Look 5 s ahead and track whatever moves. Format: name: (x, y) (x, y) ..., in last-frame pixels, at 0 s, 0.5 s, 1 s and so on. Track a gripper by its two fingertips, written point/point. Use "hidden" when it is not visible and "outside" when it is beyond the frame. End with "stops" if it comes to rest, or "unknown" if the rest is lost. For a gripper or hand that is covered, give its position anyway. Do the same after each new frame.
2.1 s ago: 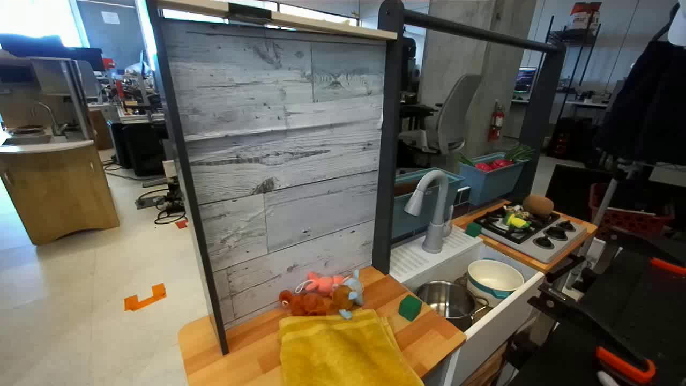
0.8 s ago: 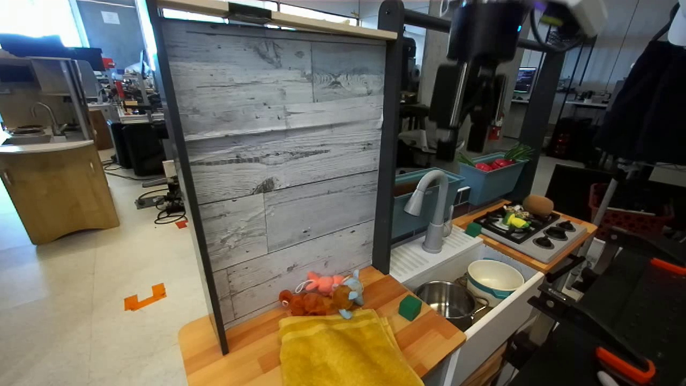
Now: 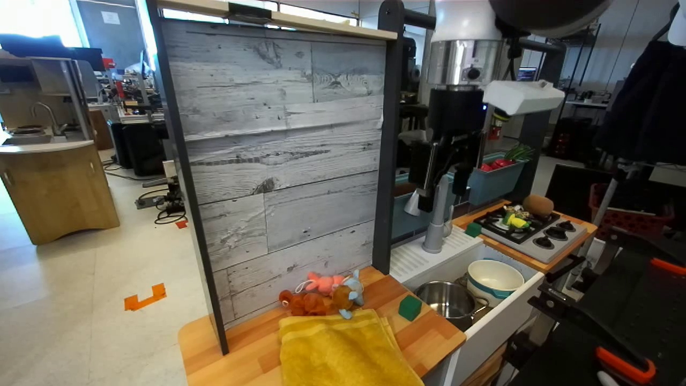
green block: (409, 308) (409, 308) (409, 308) (410, 300) (428, 265) (465, 266) (487, 259) (484, 279) stops
gripper: (457, 194)/(426, 209) (445, 257)/(415, 277) (424, 293)/(401, 313) (408, 307)/(399, 315) (435, 258)/(424, 262) (468, 269)/(455, 273) (501, 252)/(488, 255) (502, 249)/(474, 252) (503, 217)/(467, 217) (505, 214)/(473, 212) (494, 229)/(462, 228)

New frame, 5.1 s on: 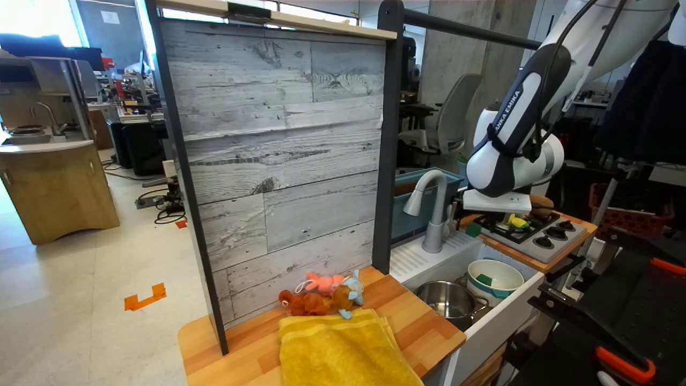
green block: (473, 229) (470, 229) (468, 227) (477, 241) (492, 273) (461, 296) (448, 275) (448, 299) (449, 308) stops
gripper: (491, 230)/(460, 229) (477, 231)/(464, 231) (475, 232)/(464, 232) (484, 230)/(472, 231) (501, 276)/(488, 282) (466, 292)/(454, 299) (450, 270)/(438, 276) (463, 262)/(439, 275) (434, 254)/(398, 269) (427, 258)/(391, 273) (368, 281)/(330, 294)

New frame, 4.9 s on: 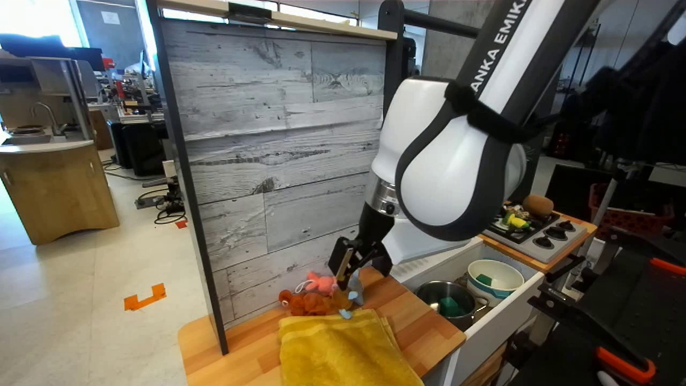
blue and brown plush toy: (348, 294) (345, 296) (374, 276) (440, 237) (462, 269) (439, 306) stops
reddish-brown plush toy: (305, 303) (299, 301) (298, 303) (298, 303) (298, 303) (298, 303) (298, 303) (298, 303) (293, 303) (289, 302) (288, 287)
gripper: (382, 273)/(344, 286) (347, 297)/(325, 305) (372, 277)/(367, 278) (442, 238)/(438, 239) (465, 262)/(453, 267) (446, 254)/(415, 264) (385, 259)/(347, 266) (352, 274)/(311, 282) (336, 300)/(294, 310) (302, 308)/(280, 314) (292, 294)/(287, 296)

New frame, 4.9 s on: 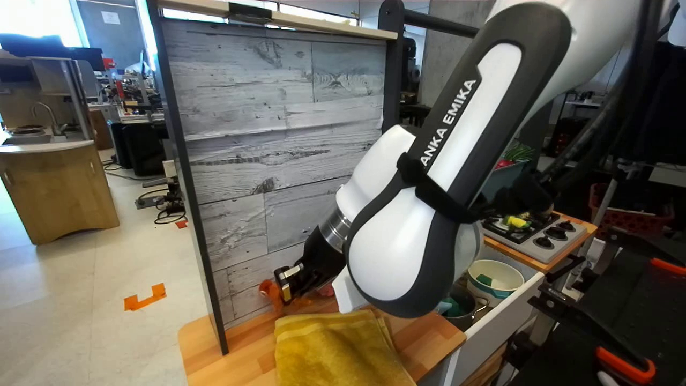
reddish-brown plush toy: (282, 294) (326, 242) (356, 236) (389, 243) (440, 271) (470, 291) (458, 299) (452, 310) stops
gripper: (292, 298)/(285, 300) (334, 245)/(329, 246) (385, 233)/(380, 234) (389, 238)/(383, 240) (461, 275)/(456, 278) (487, 300)/(482, 303) (478, 280)/(470, 284) (485, 277)/(461, 288) (467, 253)/(437, 278) (451, 225)/(424, 253) (397, 247)/(363, 270)

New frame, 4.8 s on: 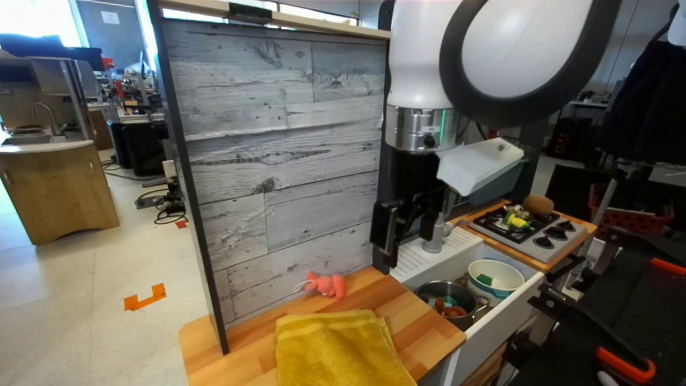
pink plush toy: (326, 285) (325, 285) (327, 286) (360, 268) (393, 249) (456, 233) (526, 220) (526, 219) (514, 235) (506, 257) (498, 279)
gripper: (425, 238)/(393, 262) (369, 260)/(337, 286) (338, 263)/(308, 290) (330, 274)/(318, 283) (349, 272)/(346, 274) (446, 234)/(444, 235) (526, 215)/(524, 217) (524, 220)/(521, 221) (511, 214)/(498, 218) (499, 208)/(472, 216) (534, 187)/(499, 197)

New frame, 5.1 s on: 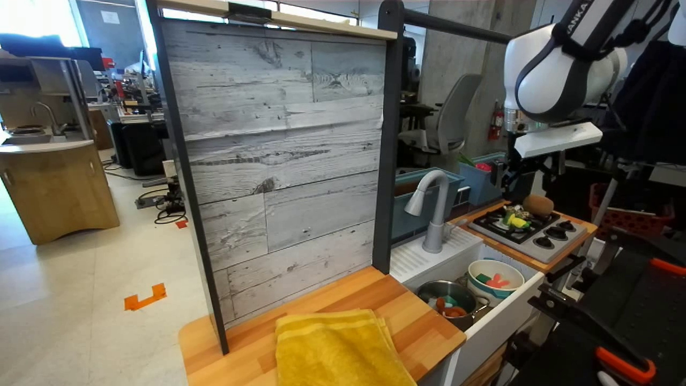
spotted plush toy: (514, 213) (514, 213) (514, 213) (514, 213) (514, 213) (514, 214) (509, 215) (498, 226) (495, 256) (492, 269) (491, 279)
green and yellow toy: (518, 222) (518, 222) (518, 222) (518, 222) (518, 222) (518, 223) (517, 223) (513, 230) (509, 257) (493, 283) (481, 302)
gripper: (546, 190)/(509, 199) (535, 222)/(505, 219) (522, 212)/(498, 207) (523, 205)/(501, 201) (521, 218)/(504, 216) (517, 219)/(511, 219) (510, 219)/(507, 219) (506, 224)/(503, 224) (506, 235)/(491, 241) (516, 224)/(486, 236) (519, 215)/(494, 226)

